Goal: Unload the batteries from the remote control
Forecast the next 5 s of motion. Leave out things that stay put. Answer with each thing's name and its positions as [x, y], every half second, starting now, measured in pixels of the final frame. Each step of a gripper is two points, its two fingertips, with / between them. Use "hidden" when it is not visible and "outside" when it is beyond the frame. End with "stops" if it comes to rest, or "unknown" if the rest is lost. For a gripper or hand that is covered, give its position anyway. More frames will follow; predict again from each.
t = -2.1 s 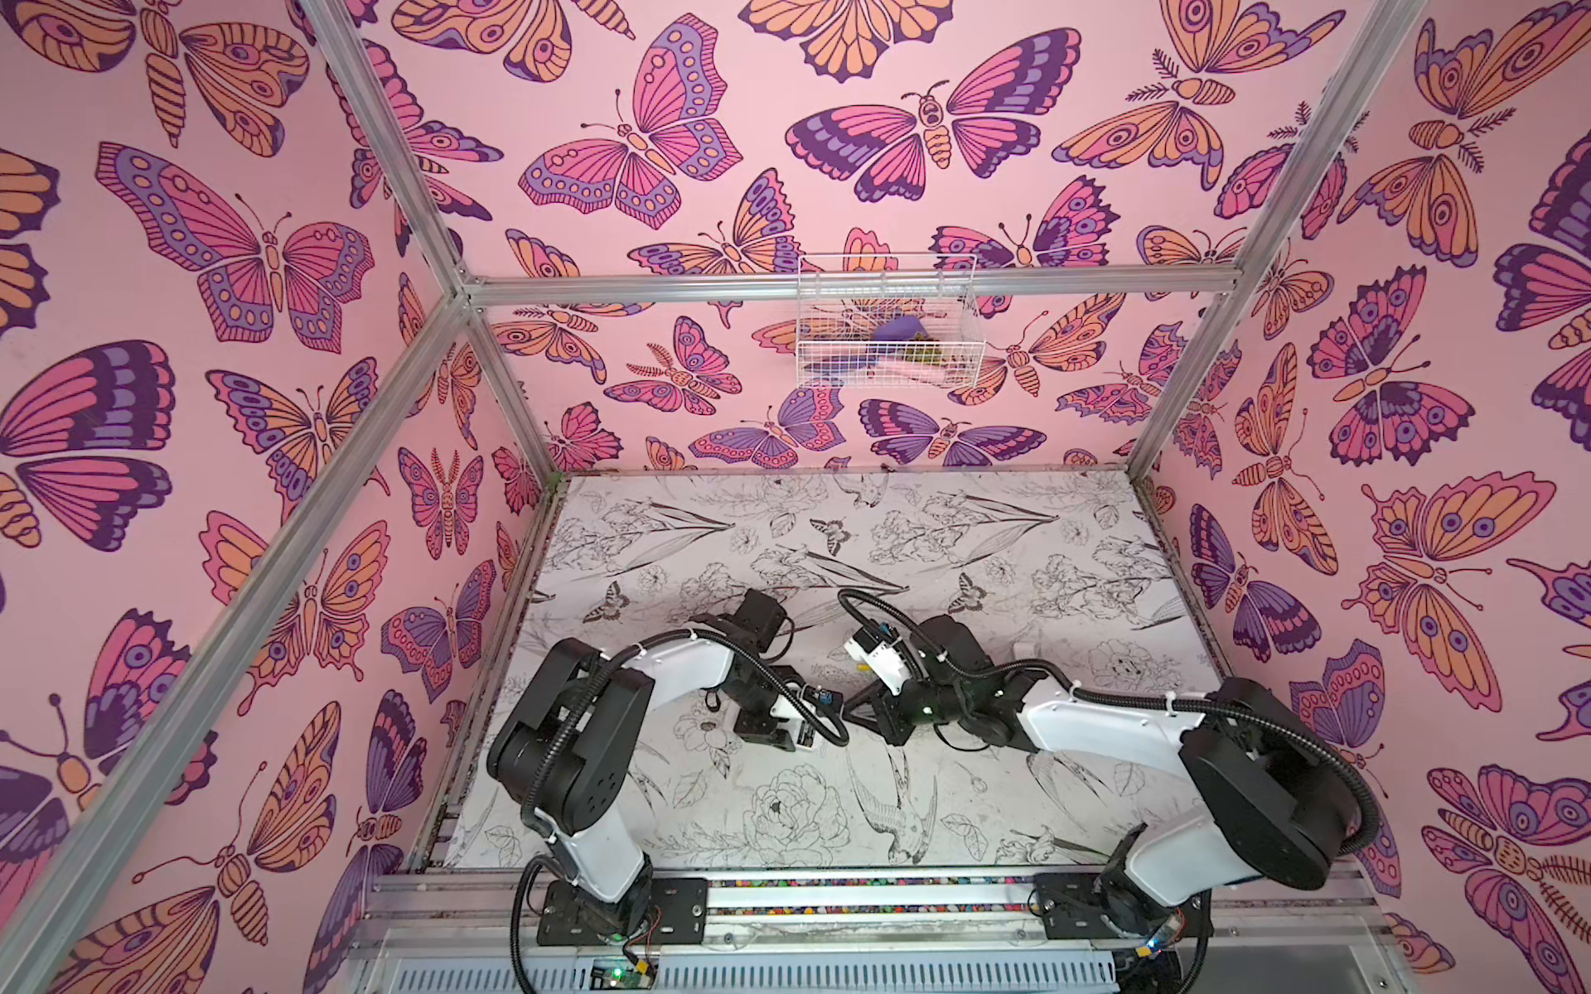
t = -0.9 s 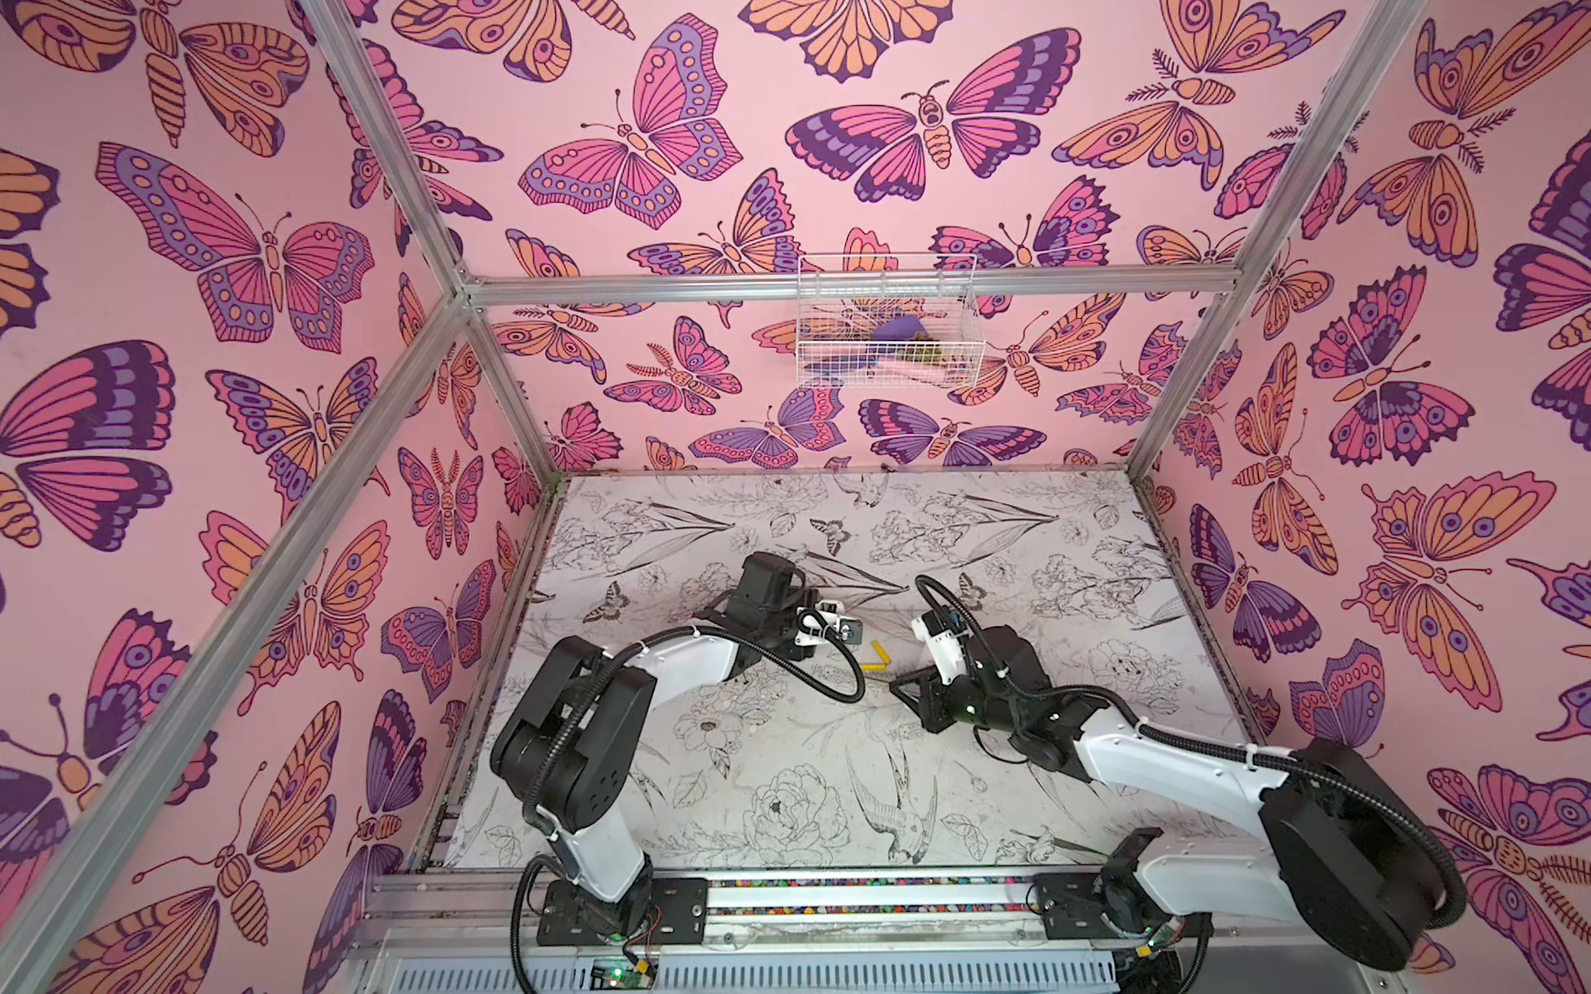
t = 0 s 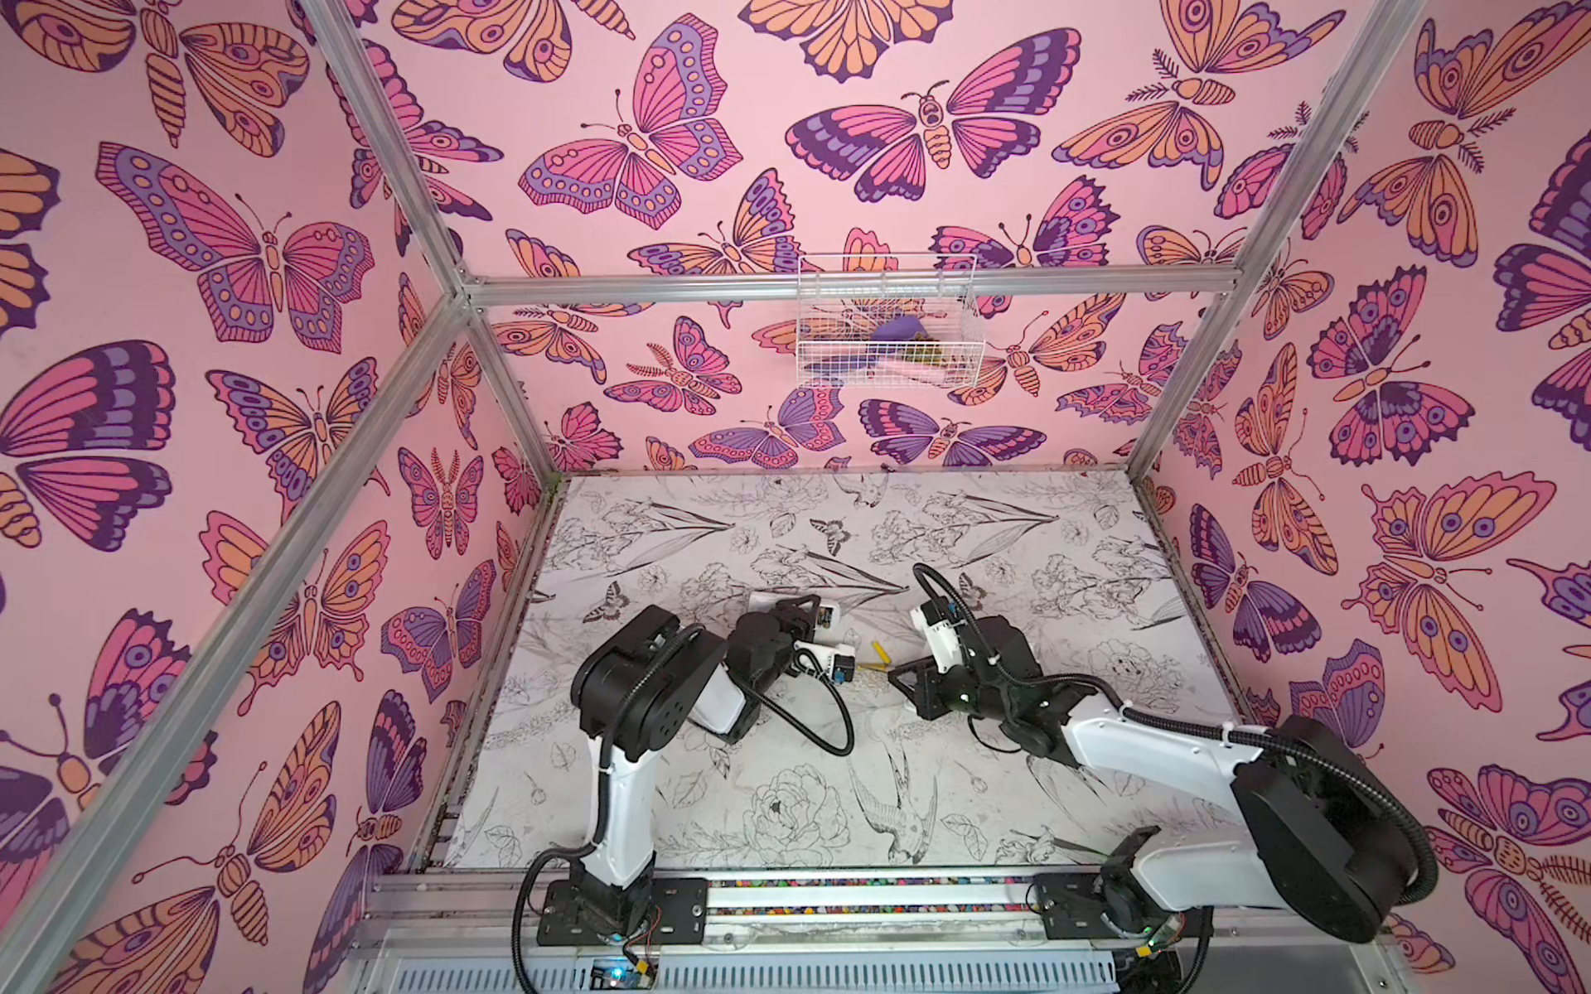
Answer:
white remote control: [795, 604] [793, 586] [788, 542] [776, 564] [750, 648] [750, 705] [757, 713] stops
clear-handled screwdriver: [887, 671] [892, 668] [892, 668] [887, 671] [877, 678] [860, 687] [845, 693] [834, 690] [814, 684] [785, 680] [770, 685]
left gripper: [803, 621]/[808, 594] [803, 601]/[810, 574] [798, 557]/[805, 524] [778, 578]/[787, 551] [756, 660]/[776, 648] [749, 696]/[777, 708] [753, 703]/[781, 713] [755, 691]/[784, 701] [746, 671]/[776, 663] [722, 685]/[748, 662] [712, 728]/[722, 696]
right gripper: [887, 678]/[892, 668] [892, 676]/[897, 666] [892, 676]/[897, 666] [887, 678]/[892, 668] [877, 685]/[882, 675] [859, 694]/[864, 684] [843, 698]/[848, 688] [834, 695]/[839, 685] [814, 689]/[819, 679] [785, 685]/[789, 675] [772, 688]/[773, 678]

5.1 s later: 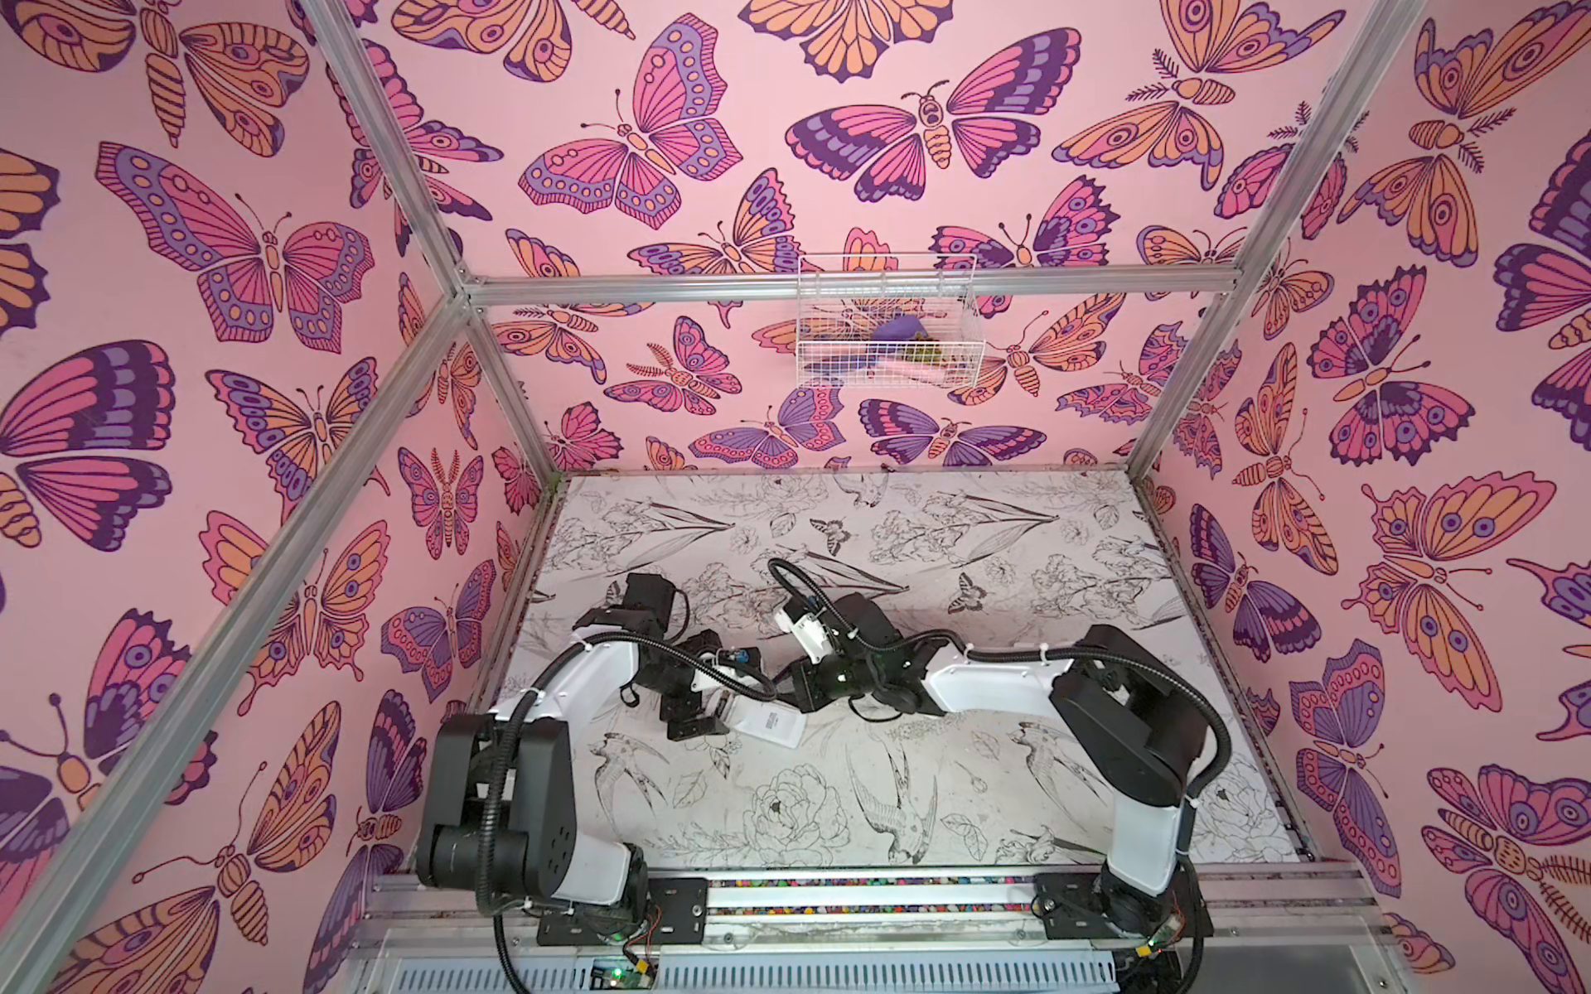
left gripper: [711, 733]/[718, 701] [710, 735]/[716, 702] [709, 737]/[714, 703] [708, 738]/[713, 706] [708, 741]/[713, 708] [708, 741]/[713, 708] [708, 741]/[713, 708] [708, 741]/[713, 708] [707, 741]/[714, 697] [704, 741]/[716, 676] [701, 742]/[716, 669]

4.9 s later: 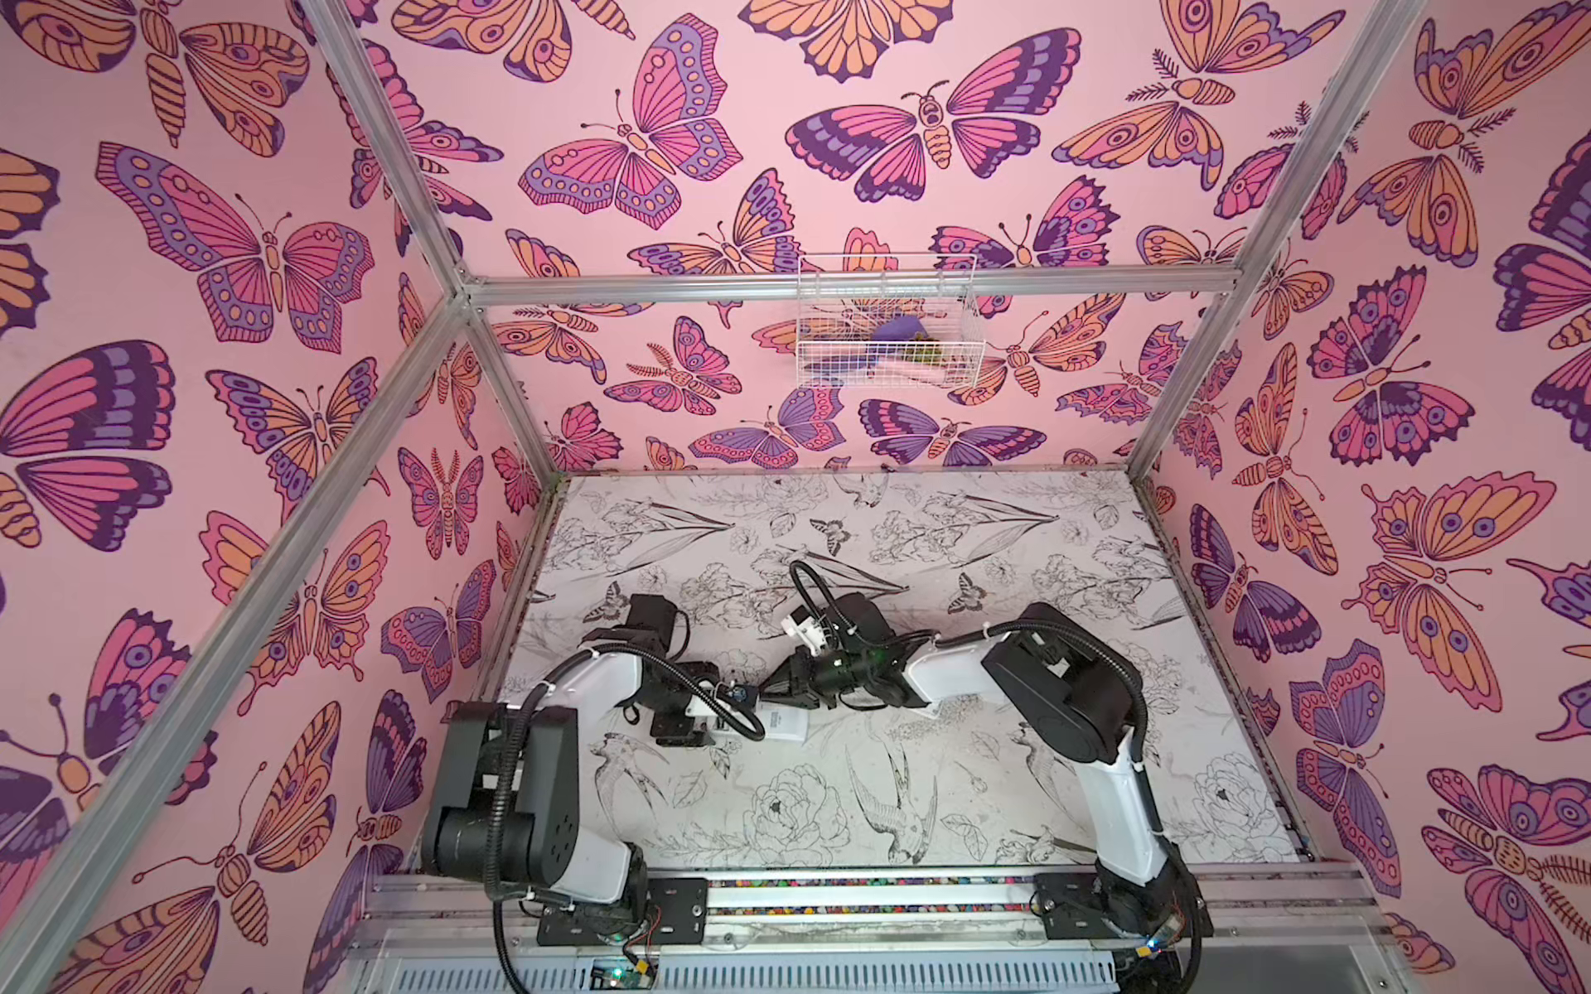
clear-handled screwdriver: [758, 691] [758, 693] [756, 695] [757, 699] [793, 694] [890, 648] [964, 637] [985, 639] [979, 639] [987, 654] [989, 656]
left gripper: [701, 743]/[716, 668] [703, 738]/[716, 671] [705, 735]/[712, 688] [701, 731]/[706, 708] [709, 725]/[714, 708] [762, 699]/[765, 683] [803, 687]/[805, 672] [815, 678]/[818, 663] [805, 683]/[810, 654] [753, 673]/[783, 651] [731, 673]/[759, 658]
right gripper: [761, 693]/[761, 683] [761, 696]/[761, 686] [759, 698]/[759, 688] [760, 702]/[760, 692] [792, 697]/[793, 687] [888, 650]/[890, 640] [961, 635]/[964, 625] [979, 636]/[982, 626] [974, 636]/[977, 626] [977, 639]/[979, 626] [995, 634]/[997, 614]

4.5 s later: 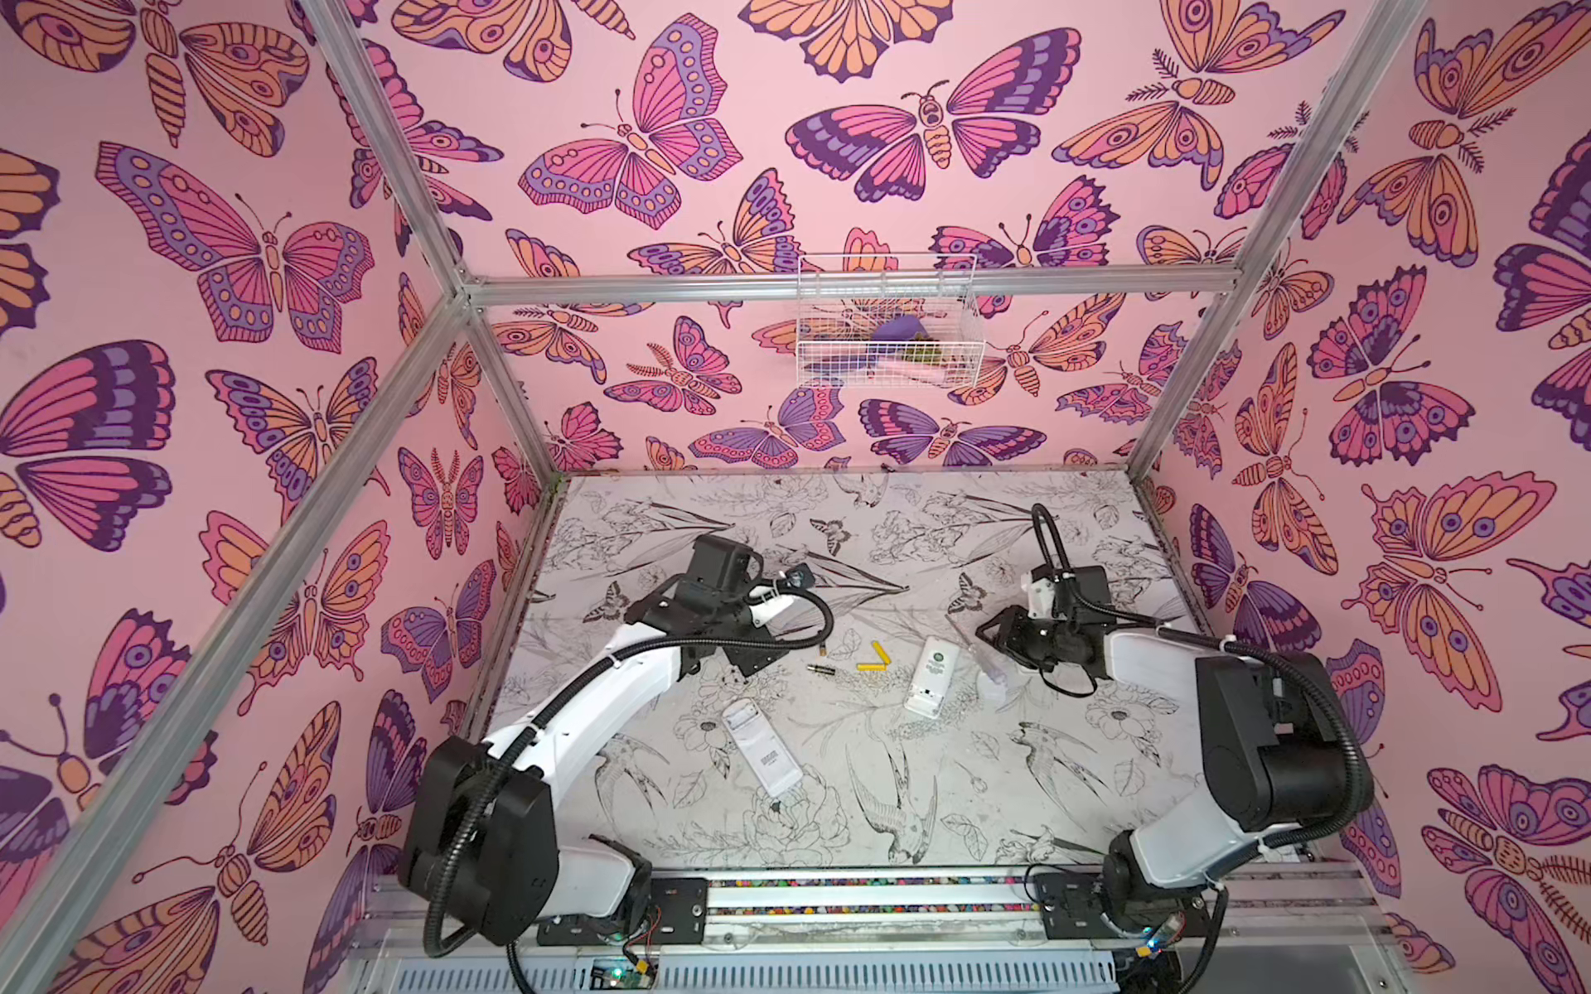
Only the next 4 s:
left gripper: [753, 673]/[783, 651] [731, 673]/[759, 658] [708, 672]/[735, 664] [691, 673]/[716, 670] [679, 680]/[707, 677] [671, 673]/[700, 670] [669, 671]/[699, 668] [669, 671]/[699, 668] [676, 691]/[706, 688]
right gripper: [977, 639]/[979, 626] [995, 634]/[997, 614] [1012, 629]/[1015, 602] [1032, 634]/[1034, 601] stops

